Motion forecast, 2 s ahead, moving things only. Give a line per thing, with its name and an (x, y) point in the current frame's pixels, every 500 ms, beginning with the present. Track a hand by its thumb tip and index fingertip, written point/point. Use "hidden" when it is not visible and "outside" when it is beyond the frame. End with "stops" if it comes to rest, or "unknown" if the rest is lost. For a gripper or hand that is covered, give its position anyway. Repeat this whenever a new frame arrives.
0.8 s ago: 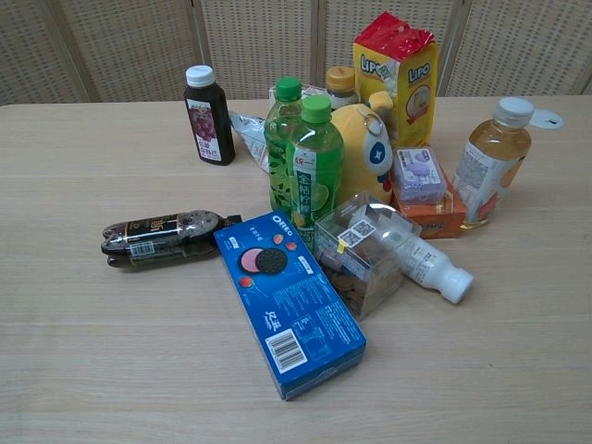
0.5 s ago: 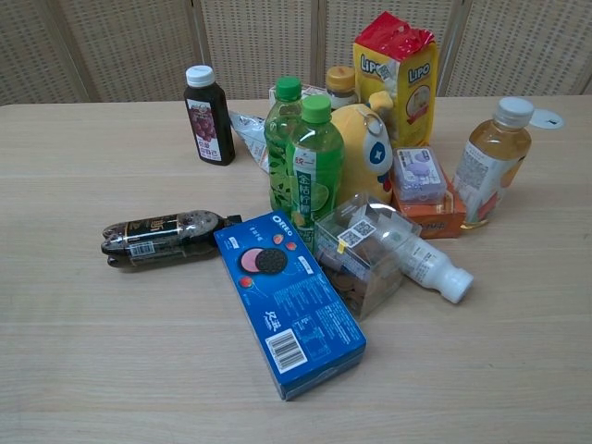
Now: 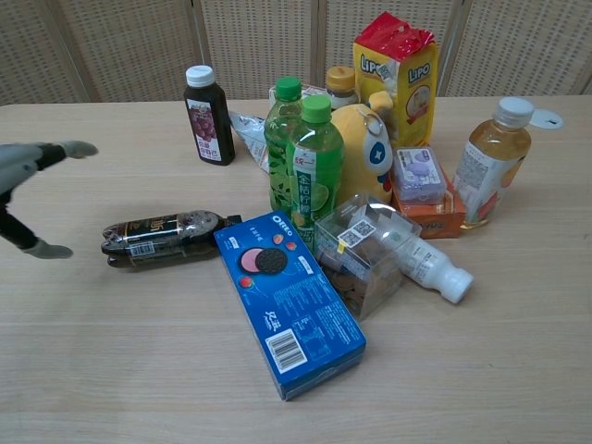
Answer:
dark cola bottle with black label: (168, 238) (168, 238) (176, 235) (141, 115) (113, 19)
five-fingered robot hand: (70, 253)/(95, 150) (162, 280)/(185, 190) (180, 263)/(185, 212) (156, 150)/(157, 96) (136, 60)/(135, 4)

